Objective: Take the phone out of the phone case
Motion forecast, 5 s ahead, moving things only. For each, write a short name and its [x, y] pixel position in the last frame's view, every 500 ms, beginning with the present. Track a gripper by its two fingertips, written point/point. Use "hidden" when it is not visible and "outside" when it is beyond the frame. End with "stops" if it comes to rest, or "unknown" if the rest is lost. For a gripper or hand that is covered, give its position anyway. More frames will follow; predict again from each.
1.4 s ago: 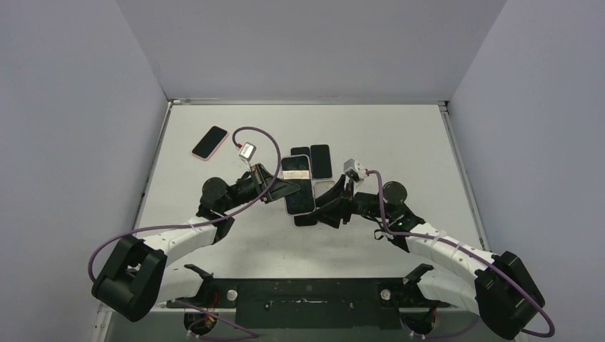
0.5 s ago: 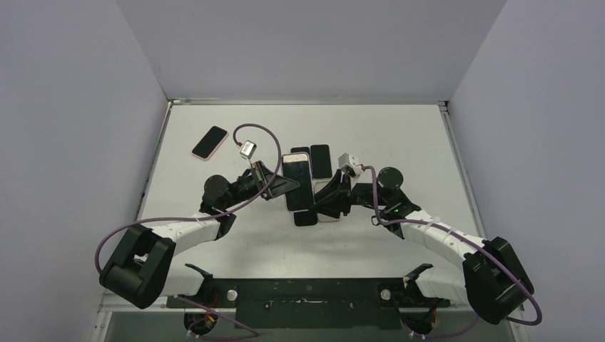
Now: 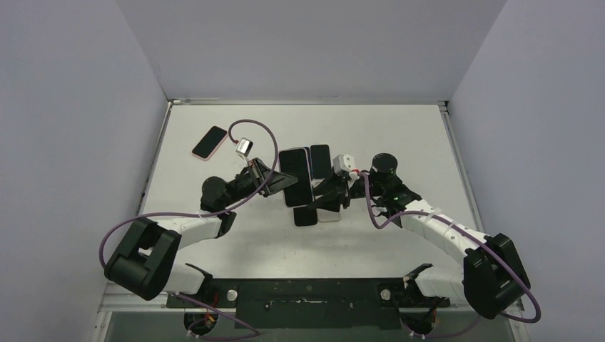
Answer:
purple phone: [296, 178] [296, 178] [297, 178] [298, 176] [300, 176] [303, 177] [307, 181] [315, 185] stops
clear phone case with white ring: [296, 178] [296, 178] [297, 178] [298, 176] [300, 176] [303, 177] [307, 181] [315, 185] stops
robot's left gripper: [299, 179]/[298, 179] [299, 180]/[299, 179] [299, 179]/[299, 178] [301, 177]/[301, 177] [304, 177]/[304, 177] [306, 187]/[309, 187] [301, 181]/[308, 181] [293, 173]/[310, 189] [301, 183]/[317, 208] [307, 191]/[319, 214] [309, 193]/[319, 211]
robot's right gripper: [308, 204]/[307, 196] [309, 205]/[307, 196] [307, 204]/[307, 197] [308, 200]/[308, 196] [306, 194]/[306, 192] [308, 195]/[309, 194] [312, 199]/[313, 199] [318, 202]/[320, 202] stops

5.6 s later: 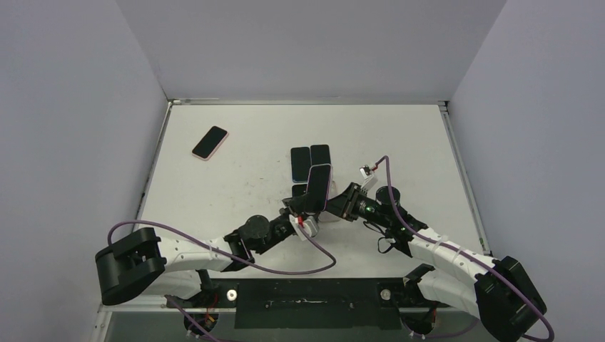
purple phone: [318, 189] [320, 187] [321, 188] [321, 187] [318, 185] [312, 185] [306, 183] [306, 183] [309, 185] [315, 190] [316, 196]
clear phone case with white ring: [319, 189] [322, 187] [328, 189] [329, 188] [331, 184] [349, 184] [356, 191] [353, 196] stops
robot's left gripper: [311, 193]/[319, 209] [318, 201]/[321, 206] [315, 197]/[316, 199] [315, 197]/[316, 199] [308, 189]/[310, 191] [305, 192]/[307, 194] [296, 188]/[298, 190] [296, 189]/[298, 190] [299, 191]/[301, 193] [305, 195]/[306, 198] [311, 201]/[313, 203]
robot's right gripper: [320, 206]/[321, 206] [322, 203]/[323, 204] [327, 206]/[329, 206] [324, 205]/[327, 206] [336, 200]/[338, 200] [345, 197]/[348, 197] [363, 205]/[366, 206] [354, 208]/[356, 209] [350, 203]/[364, 207] [349, 184]/[368, 188] [318, 193]/[334, 197]

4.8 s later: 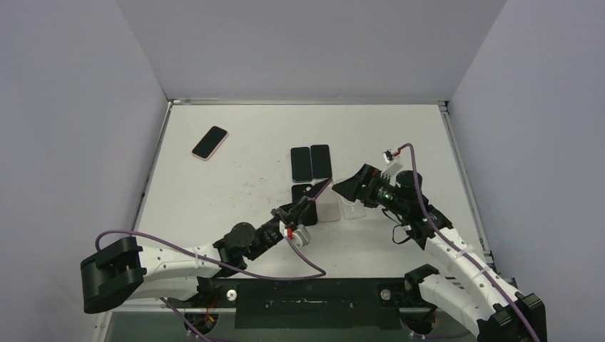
purple phone: [317, 193] [315, 200] [321, 190] [332, 180] [340, 169] [341, 160] stops
robot's left gripper: [308, 198]/[310, 201] [313, 204]/[314, 206] [316, 211]/[317, 213] [302, 191]/[314, 209] [267, 172]/[295, 187] [261, 179]/[288, 186] [259, 177]/[286, 184] [258, 179]/[285, 186] [258, 179]/[285, 185] [258, 179]/[285, 185] [253, 175]/[280, 178]
robot's right gripper: [332, 187]/[349, 192] [312, 195]/[326, 200] [318, 192]/[319, 192] [335, 180]/[337, 181] [355, 163]/[357, 163] [348, 152]/[350, 153] [343, 154]/[345, 155] [347, 154]/[355, 157] [348, 155]/[354, 156] [344, 157]/[348, 158] [346, 159]/[364, 159]

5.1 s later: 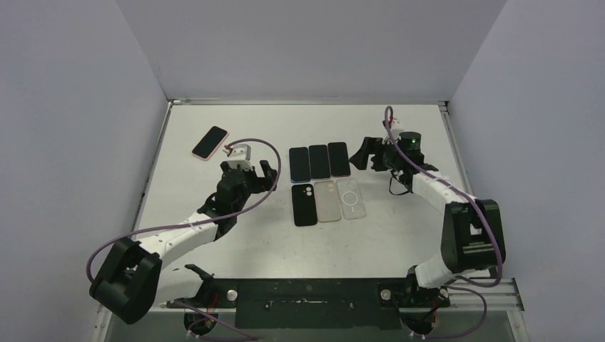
phone in pink case: [210, 143] hidden [210, 143] [210, 143] [214, 145] [221, 147] [232, 154] [248, 171] [269, 186] [280, 191] [282, 192]
robot's left gripper: [249, 171]/[275, 170] [229, 136]/[252, 129] [187, 129]/[210, 123] [197, 135]/[217, 135] [209, 138]/[229, 142] [214, 143]/[234, 147] [222, 147]/[239, 146] [243, 173]/[254, 163] [266, 187]/[272, 177] [278, 192]/[283, 185] [279, 188]/[287, 185]
robot's right gripper: [350, 160]/[371, 158] [354, 172]/[378, 167] [351, 175]/[375, 168] [350, 176]/[374, 169] [348, 176]/[372, 170] [348, 177]/[372, 170] [346, 178]/[369, 171] [318, 197]/[339, 184] [285, 218]/[309, 202] [276, 207]/[301, 195] [285, 203]/[288, 202]

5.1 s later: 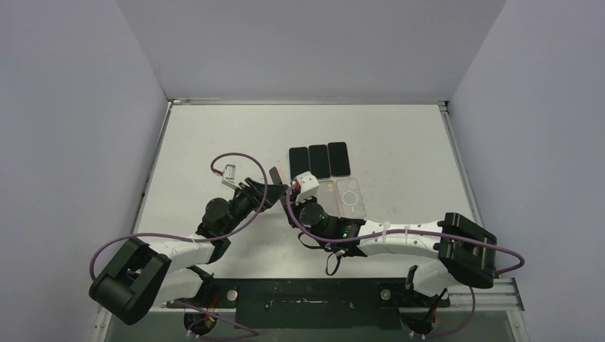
phone in pink case: [283, 192] [299, 189] [317, 189] [309, 192] [305, 193] [302, 196] [299, 194] [295, 187] [296, 187] [297, 186] [301, 188]
robot's left gripper: [278, 188]/[286, 185] [267, 169]/[282, 173] [273, 174]/[287, 182] [288, 178]/[295, 187] [295, 183]/[298, 186] [299, 186]/[299, 186] [293, 182]/[293, 183] [287, 177]/[287, 177] [288, 178]/[288, 177] [289, 178]/[288, 178] [294, 179]/[293, 178]
robot's right gripper: [284, 203]/[288, 202] [304, 199]/[307, 198] [318, 201]/[321, 200] [308, 206]/[310, 205] [306, 206]/[307, 205] [304, 212]/[305, 210] [304, 211]/[308, 202] [297, 217]/[302, 207] [297, 215]/[300, 208] [298, 215]/[300, 211] [302, 216]/[304, 212]

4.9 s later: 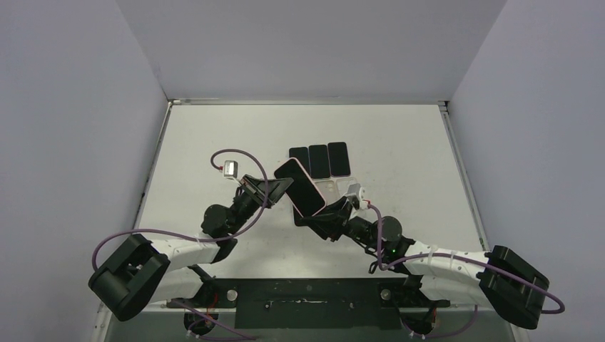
phone in pink case: [301, 188] [302, 190] [297, 191] [300, 198] [300, 202] stops
robot's left gripper: [293, 179]/[293, 179] [296, 180]/[296, 179] [291, 179]/[291, 179] [297, 185]/[297, 186] [298, 189]/[298, 190] [299, 189]/[298, 190] [302, 189]/[302, 190] [305, 192]/[304, 193] [299, 187]/[299, 188] [301, 188]/[301, 189] [303, 192]/[303, 194]
robot's right gripper: [302, 217]/[304, 212] [304, 217]/[304, 215] [311, 216]/[313, 210] [310, 226]/[313, 212] [306, 230]/[307, 219] [306, 231]/[306, 224] [308, 230]/[307, 223] [308, 219]/[308, 216] [310, 237]/[311, 218] [305, 229]/[305, 218] [307, 231]/[306, 222]

